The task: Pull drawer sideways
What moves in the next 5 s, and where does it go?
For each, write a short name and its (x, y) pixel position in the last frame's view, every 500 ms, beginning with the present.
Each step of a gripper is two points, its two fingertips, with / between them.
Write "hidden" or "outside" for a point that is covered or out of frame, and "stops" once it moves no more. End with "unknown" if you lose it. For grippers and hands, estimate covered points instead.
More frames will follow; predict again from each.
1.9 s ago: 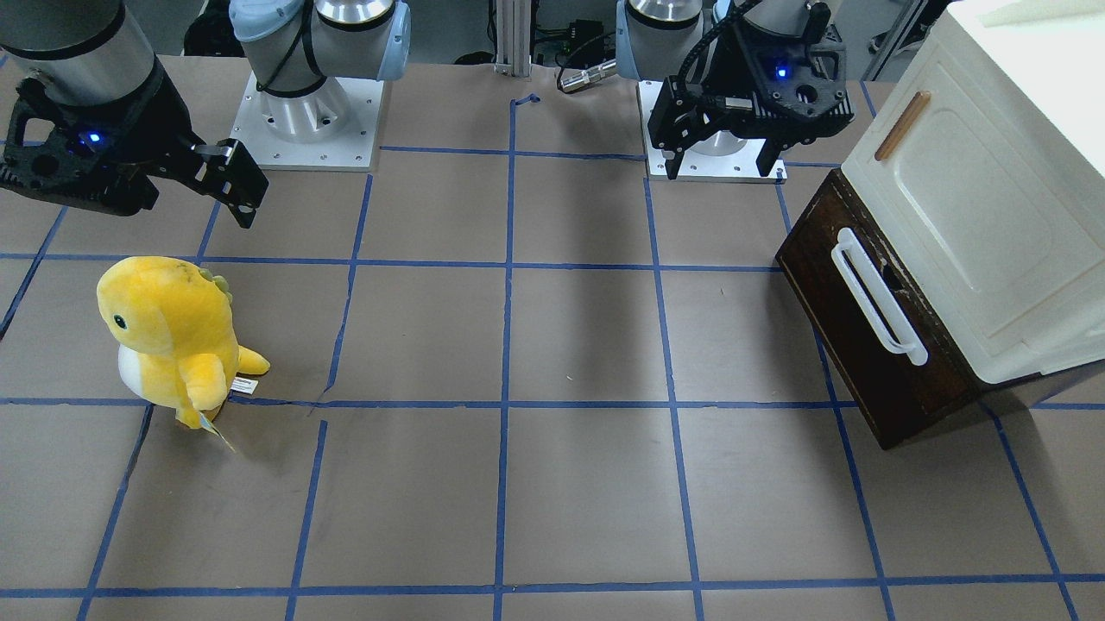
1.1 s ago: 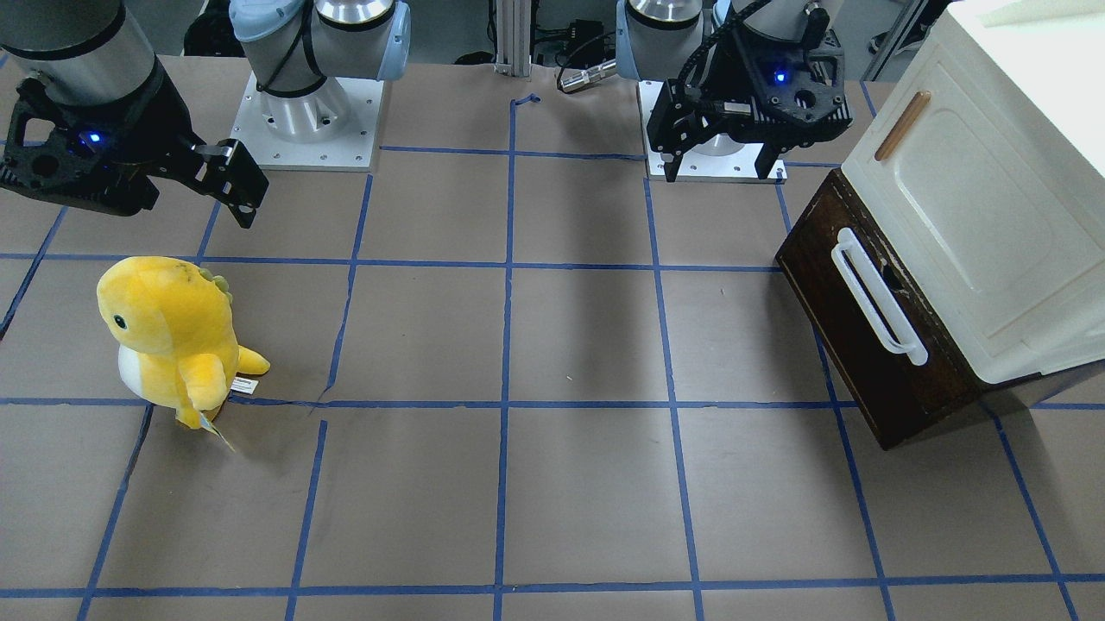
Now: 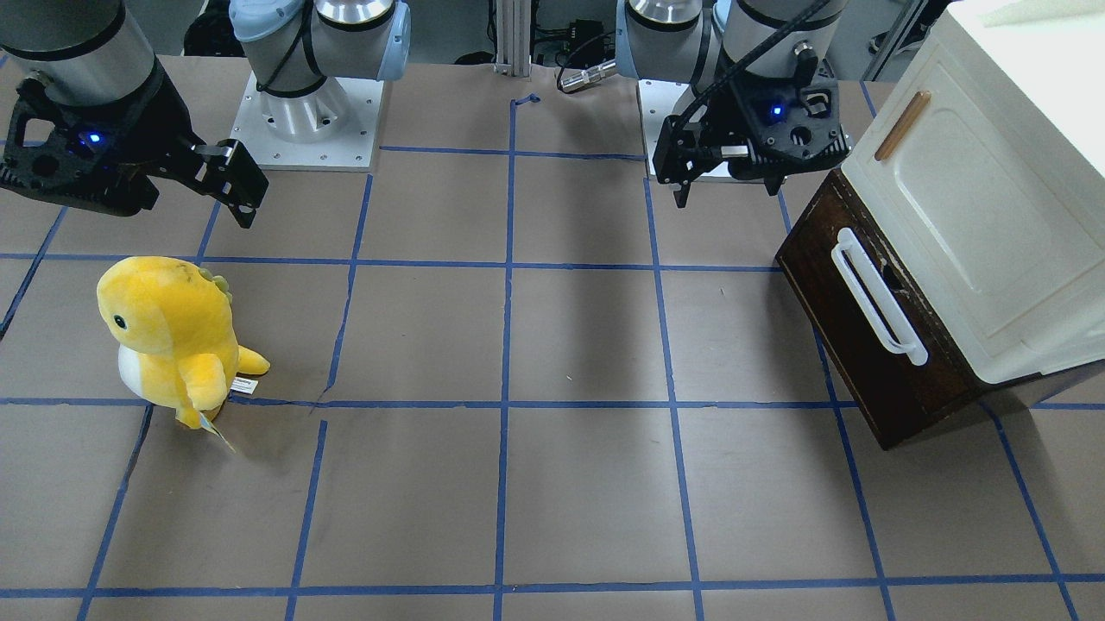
robot's left gripper: (763, 194)/(681, 207) (772, 232)/(696, 256) (788, 251)/(720, 276) (812, 253)/(753, 278) (836, 266)/(785, 288) (852, 287)/(806, 304) (871, 291)/(824, 307) (890, 291)/(844, 305) (885, 294)/(862, 301) stops

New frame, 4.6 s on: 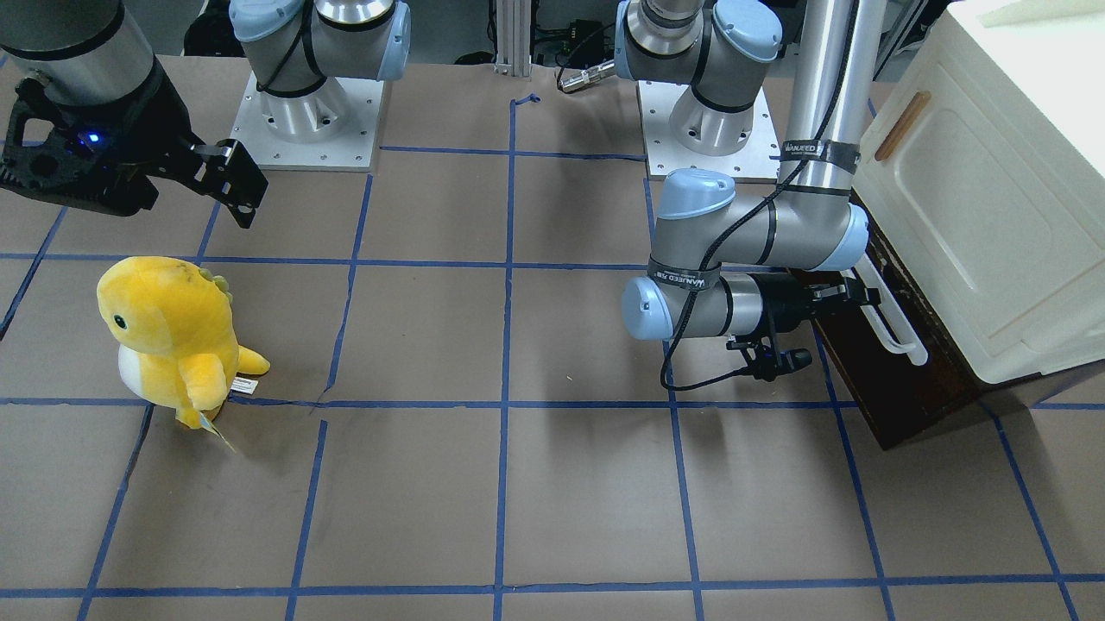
dark wooden drawer with white handle: (946, 291) (945, 291) (942, 293) (939, 294) (933, 296) (927, 297) (924, 298) (920, 299) (914, 302) (904, 304) (894, 306)
robot's left gripper: (879, 294)/(865, 299) (878, 295)/(866, 299) (876, 296)/(864, 300) (871, 297)/(859, 301) (864, 299)/(853, 303) (860, 301)/(849, 305) (854, 304)/(843, 308) (849, 306)/(838, 309) (842, 308)/(831, 312) (836, 310)/(825, 314) (827, 312)/(817, 316)

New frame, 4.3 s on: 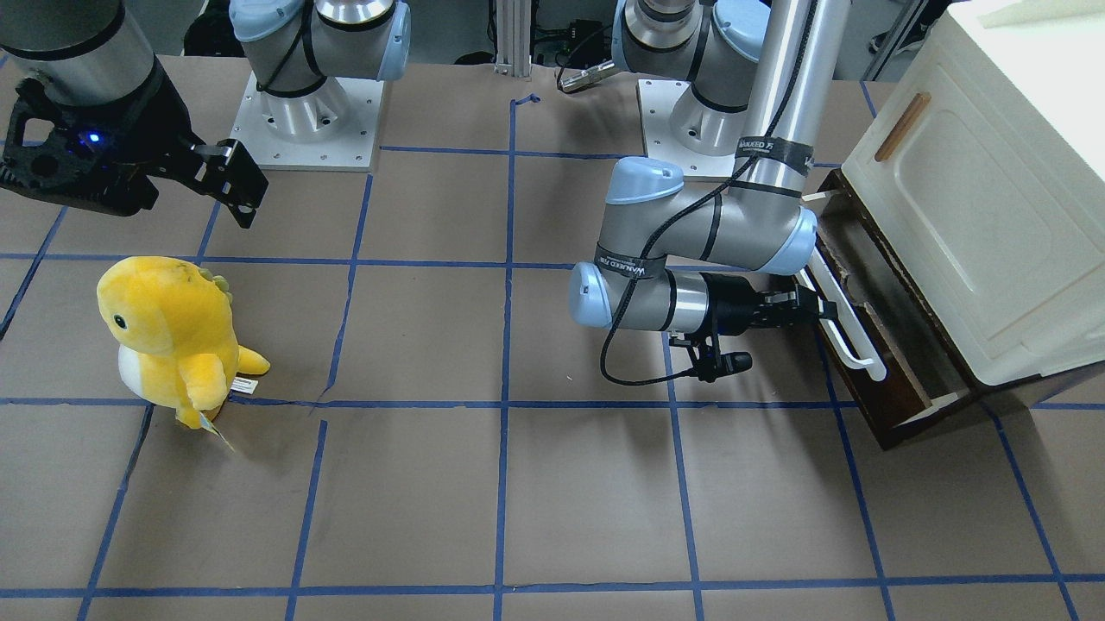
dark wooden drawer with white handle: (908, 304) (898, 305) (888, 307) (878, 309) (871, 310) stops
robot's left gripper: (838, 310)/(827, 313) (832, 311)/(821, 315) (820, 313)/(810, 317) (809, 314)/(799, 317) (799, 315)/(790, 318) (796, 315)/(787, 319) (802, 308)/(771, 321) (790, 292)/(737, 308) (738, 252)/(662, 267) (748, 197)/(664, 205) (792, 184)/(707, 182)

